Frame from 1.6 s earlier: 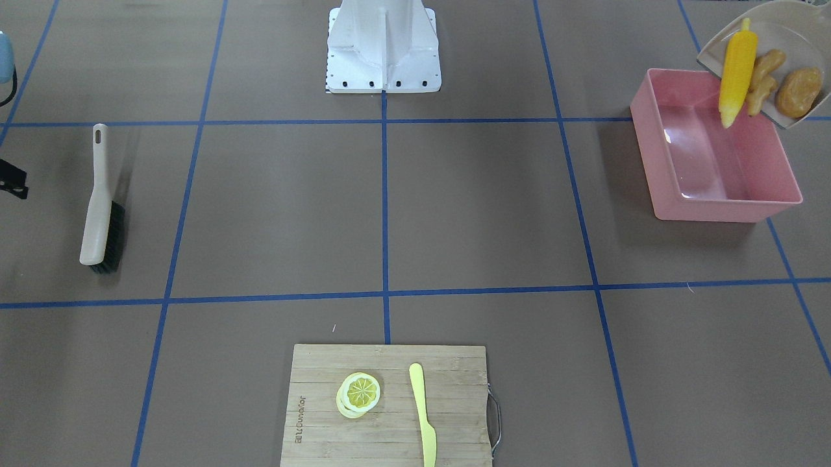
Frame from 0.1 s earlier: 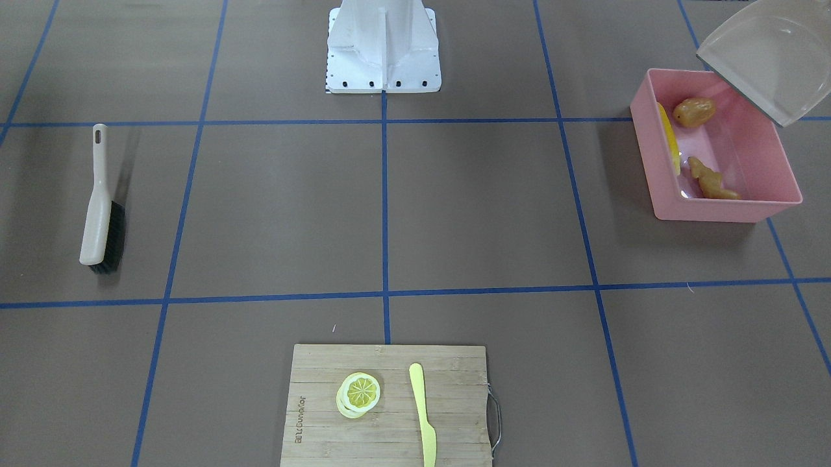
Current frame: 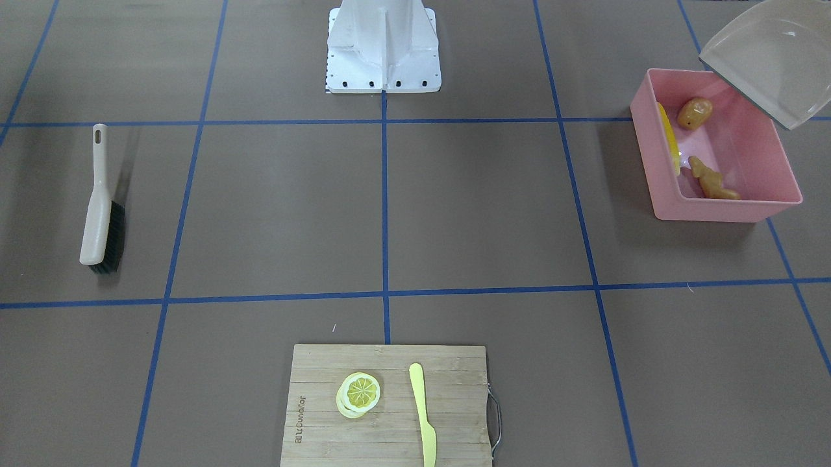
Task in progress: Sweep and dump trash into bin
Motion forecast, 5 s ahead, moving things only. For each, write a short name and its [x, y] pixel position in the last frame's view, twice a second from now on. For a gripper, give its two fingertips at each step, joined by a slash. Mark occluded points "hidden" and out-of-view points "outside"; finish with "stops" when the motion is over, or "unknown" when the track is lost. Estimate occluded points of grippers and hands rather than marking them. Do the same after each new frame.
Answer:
beige dustpan: [779, 57] [794, 73] [801, 93] [730, 144] [658, 183] [583, 168] [509, 154] [518, 148] [527, 143] [533, 142] [536, 146]
robot's left gripper: outside outside outside outside [737, 156]/[736, 155] [630, 164]/[630, 164] [581, 148]/[581, 148] [592, 138]/[592, 138] [594, 136]/[594, 135] [596, 140]/[596, 139] [602, 140]/[601, 140]

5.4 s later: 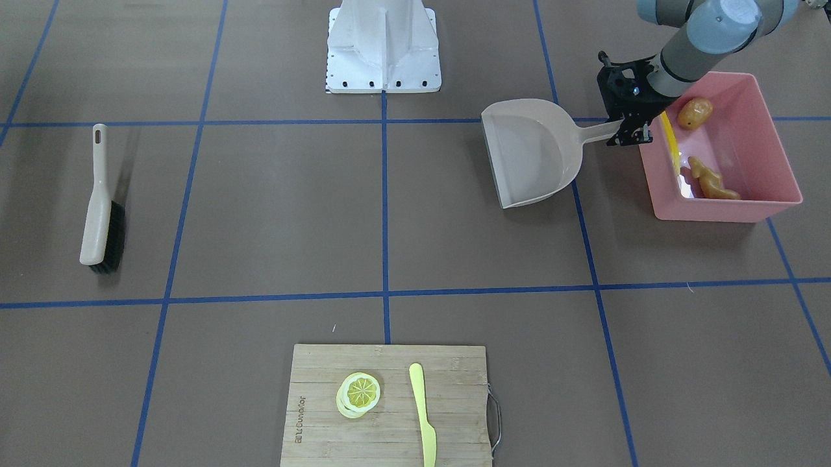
robot's left gripper: [602, 141]/[602, 140] [600, 147]/[596, 135] [604, 153]/[593, 121] [636, 149]/[608, 113] [744, 138]/[697, 113] outside/[806, 137] outside/[827, 127] outside/[829, 137] outside outside outside

